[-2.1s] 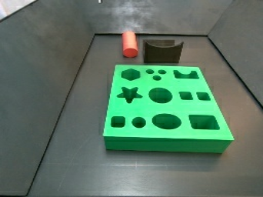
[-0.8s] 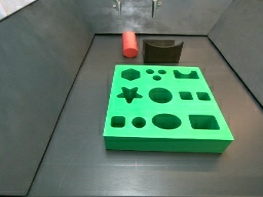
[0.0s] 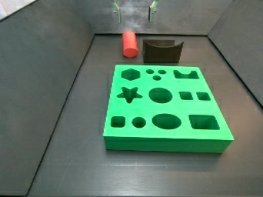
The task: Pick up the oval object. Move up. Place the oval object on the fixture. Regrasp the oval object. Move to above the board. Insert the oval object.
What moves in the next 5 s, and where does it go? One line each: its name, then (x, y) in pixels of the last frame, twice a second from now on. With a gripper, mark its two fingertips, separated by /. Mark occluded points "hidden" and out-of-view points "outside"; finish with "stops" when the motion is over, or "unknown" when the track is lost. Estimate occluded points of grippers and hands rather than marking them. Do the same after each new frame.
red oval peg: (130, 44) (130, 44) (130, 44) (130, 44) (130, 44) (128, 43) (127, 40) (127, 31) (127, 18) (126, 3) (133, 0)
gripper: (149, 22)/(123, 23) (147, 35)/(123, 36) (151, 44)/(128, 45) (140, 49)/(119, 49) (132, 51)/(123, 51) (131, 50)/(121, 50) (131, 49)/(122, 49) (132, 38)/(122, 37) (133, 26)/(122, 26) (133, 8)/(121, 8) outside

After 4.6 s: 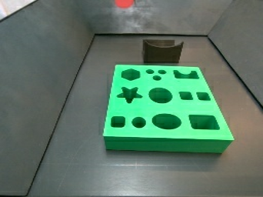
red oval peg: (125, 0) (135, 0) (147, 0) (158, 1) (164, 3) (165, 7) (164, 13) (164, 21) (163, 31) (163, 41) (163, 42)
gripper: (133, 4)/(121, 4) outside outside outside (175, 8)/(161, 9) (176, 8)/(162, 9) (176, 8)/(162, 8) (175, 11)/(161, 11) (172, 34)/(160, 34) (171, 45)/(159, 45) (182, 35)/(154, 34)

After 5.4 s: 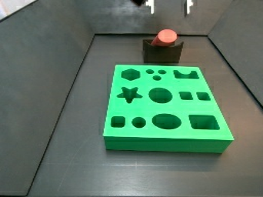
gripper: (187, 15)/(156, 15) (176, 11)/(146, 10) (158, 10)/(127, 10) (143, 31)/(114, 28) (140, 45)/(116, 38) (138, 47)/(120, 35) (135, 48)/(125, 32) (132, 49)/(130, 29) (135, 49)/(135, 28) (145, 49)/(145, 28) (154, 49)/(153, 28)

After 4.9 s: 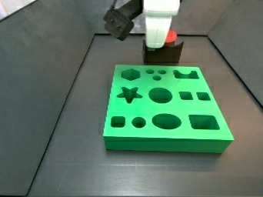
red oval peg: (163, 42) (163, 42) (163, 42) (163, 42) (163, 42) (163, 42) (163, 42) (163, 42) (163, 39) (163, 36) (163, 33)
gripper: (152, 49)/(152, 28) (159, 49)/(159, 28) (164, 50)/(163, 28) (169, 50)/(167, 28) (169, 50)/(167, 28) (169, 50)/(167, 28) (169, 50)/(167, 28) (169, 50)/(167, 28) (169, 50)/(167, 28) (169, 50)/(167, 28) (167, 35)/(167, 26)

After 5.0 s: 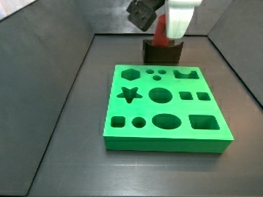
red oval peg: (163, 33) (165, 17) (167, 5) (150, 2) (121, 2) (113, 5) (116, 9) (120, 11) (136, 22) (138, 21) (143, 25)
gripper: (167, 35)/(167, 26) (172, 14)/(170, 3) outside outside outside outside outside outside outside outside outside

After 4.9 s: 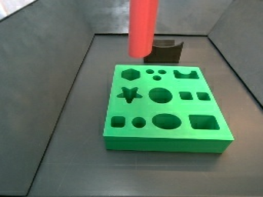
red oval peg: (143, 25) (144, 26) (146, 27) (149, 33) (158, 41) (170, 55) (178, 65) (184, 76) (180, 80) (175, 82) (170, 85)
gripper: outside outside outside (158, 4)/outside (163, 26)/(163, 17) (178, 46)/(175, 35) (185, 58)/(181, 45) (194, 69)/(188, 55) (189, 75)/(185, 61) (186, 79)/(182, 65) (184, 80)/(180, 66)

